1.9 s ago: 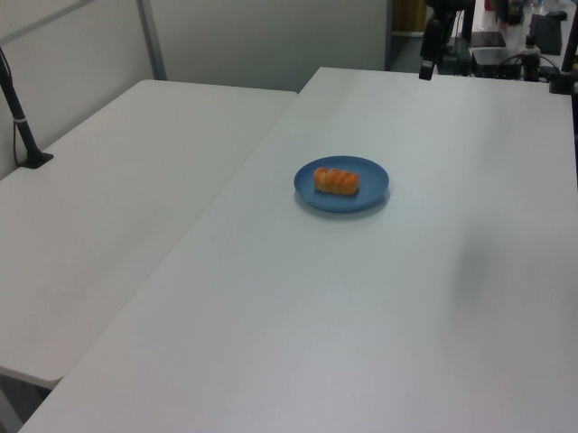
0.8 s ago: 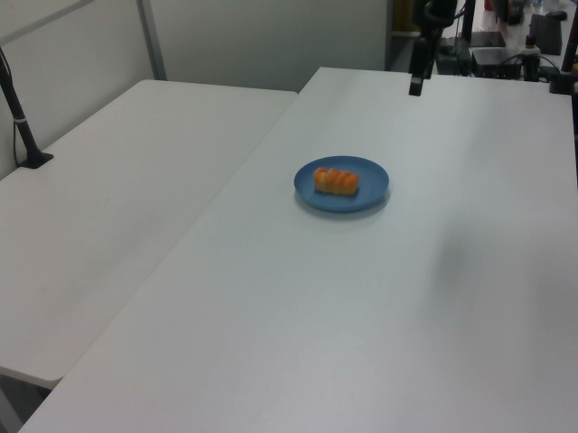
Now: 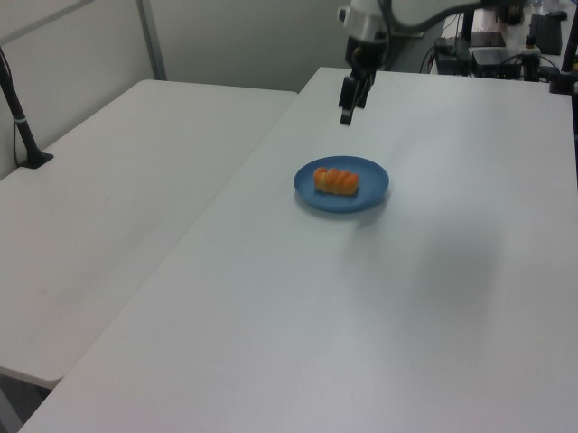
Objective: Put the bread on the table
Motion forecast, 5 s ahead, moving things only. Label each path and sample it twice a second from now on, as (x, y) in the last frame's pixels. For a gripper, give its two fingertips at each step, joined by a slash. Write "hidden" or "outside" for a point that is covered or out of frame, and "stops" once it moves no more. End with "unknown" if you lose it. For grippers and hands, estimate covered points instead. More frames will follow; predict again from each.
golden bread roll: (336, 181) (336, 181) (336, 181) (336, 181) (337, 181) (336, 178) (333, 156) (345, 126) (348, 126) (339, 162) (329, 214)
gripper: (359, 108)/(346, 124) (345, 145)/(332, 163) (342, 161)/(330, 181) (344, 171)/(333, 191) (343, 180)/(338, 192) (342, 181)/(338, 189) (338, 159)/(334, 167) (351, 122)/(347, 131) (354, 128)/(351, 136) (346, 162)/(343, 171) (330, 217)/(327, 228)

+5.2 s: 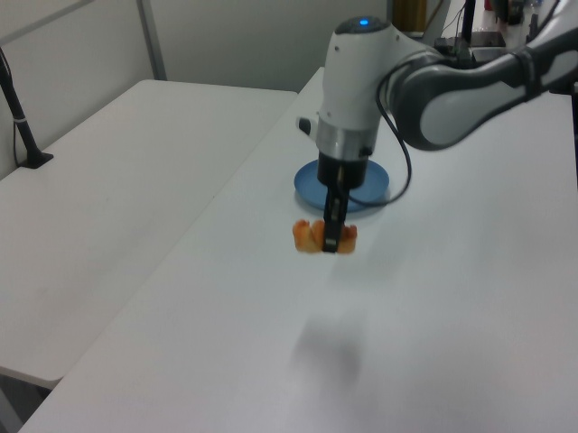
golden bread roll: (324, 237) (380, 320) (411, 357) (423, 376) (426, 381) stops
gripper: (331, 238)/(329, 251) (387, 317)/(388, 335) (419, 354)/(421, 375) (430, 374)/(432, 395) (435, 375)/(434, 403) (433, 358)/(432, 405) (428, 283)/(421, 324) (443, 163)/(425, 192) (453, 103)/(427, 124) (449, 82)/(429, 99) (442, 81)/(435, 97)

